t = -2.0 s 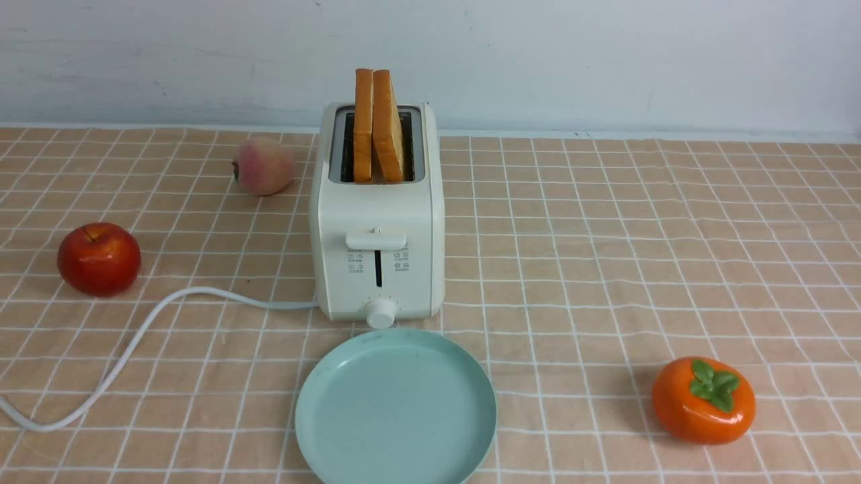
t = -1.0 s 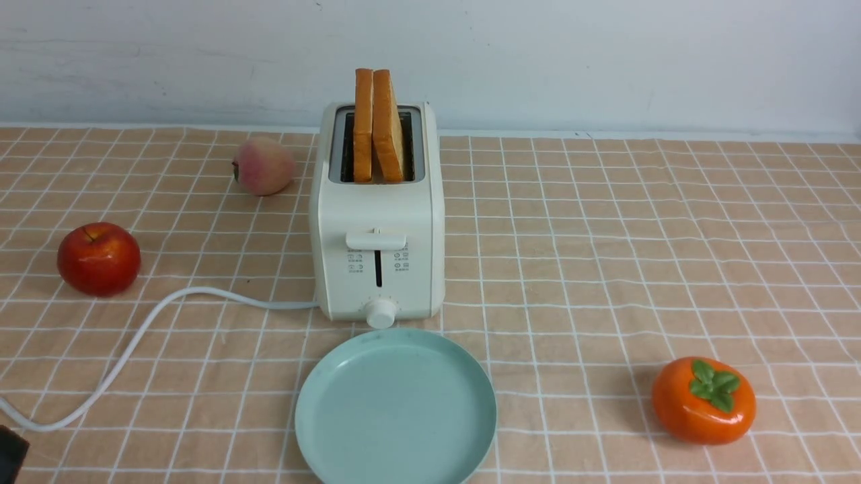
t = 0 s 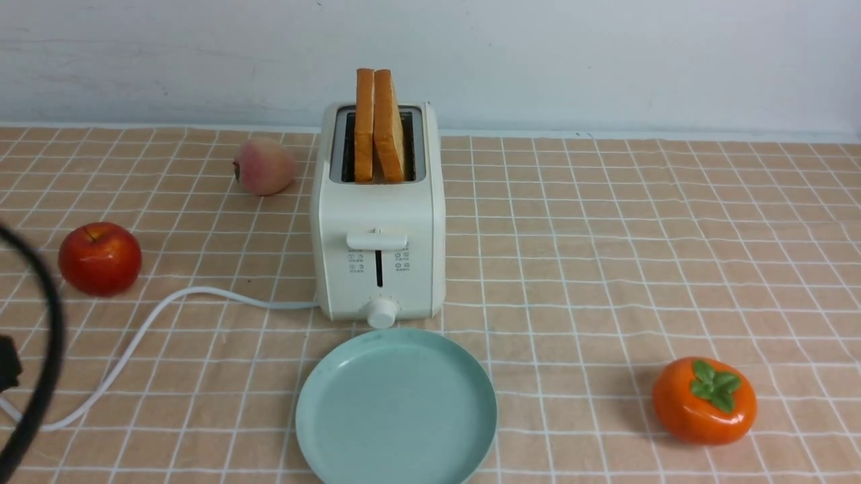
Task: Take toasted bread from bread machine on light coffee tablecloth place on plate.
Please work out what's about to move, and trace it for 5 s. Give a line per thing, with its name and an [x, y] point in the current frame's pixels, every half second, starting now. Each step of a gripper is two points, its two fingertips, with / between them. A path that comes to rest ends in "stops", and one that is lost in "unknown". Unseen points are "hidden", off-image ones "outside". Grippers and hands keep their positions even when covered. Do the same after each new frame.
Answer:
toasted bread slice: [363, 128] [363, 128] [363, 128] [358, 126] [335, 86] [348, 150] [384, 283] [401, 384] [386, 410] stops
toasted bread slice: [387, 128] [387, 128] [387, 128] [387, 124] [401, 125] [406, 125] [405, 125] [405, 125] [405, 125] [405, 125] [414, 110]
robot's left gripper: outside [266, 177]/[266, 177] [332, 152]/[365, 146] [337, 147]/[376, 144] [333, 124]/[342, 123] [251, 94]/[263, 93] [378, 347]/[385, 343] [352, 395]/[388, 387] [204, 419]/[218, 420] [0, 446]/[0, 446] outside
robot's right gripper: outside outside [848, 412]/[849, 412] [844, 403]/[847, 403] [843, 403]/[847, 404] [842, 403]/[848, 404] [841, 399]/[849, 400] [841, 390]/[850, 391] [816, 365]/[827, 366] [512, 189]/[519, 188] [371, 116]/[428, 118]

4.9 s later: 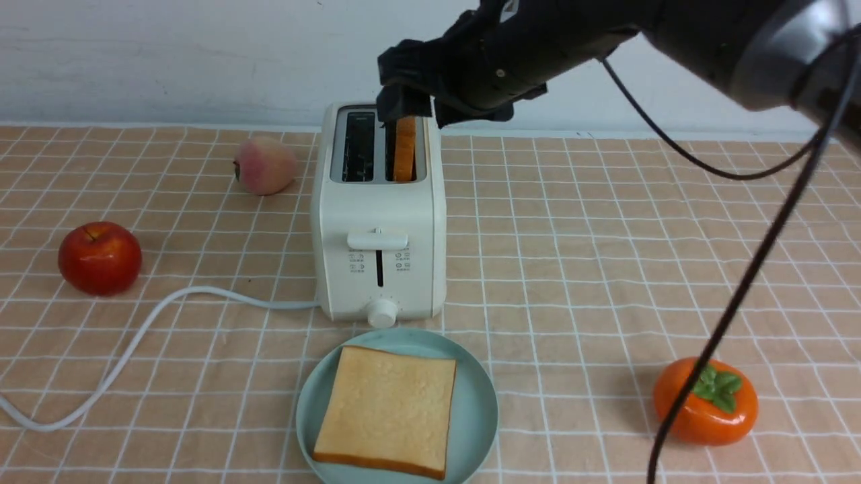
toasted bread slice: [405, 125] [449, 50] [535, 61] [468, 270] [362, 384] [404, 401] stops
robot's right gripper: [381, 112]/[434, 115] [410, 107]/[420, 107] outside [488, 337]/[499, 334] [379, 351]/[390, 351] [472, 309]/[515, 303] [823, 155]/[824, 155] outside outside outside outside

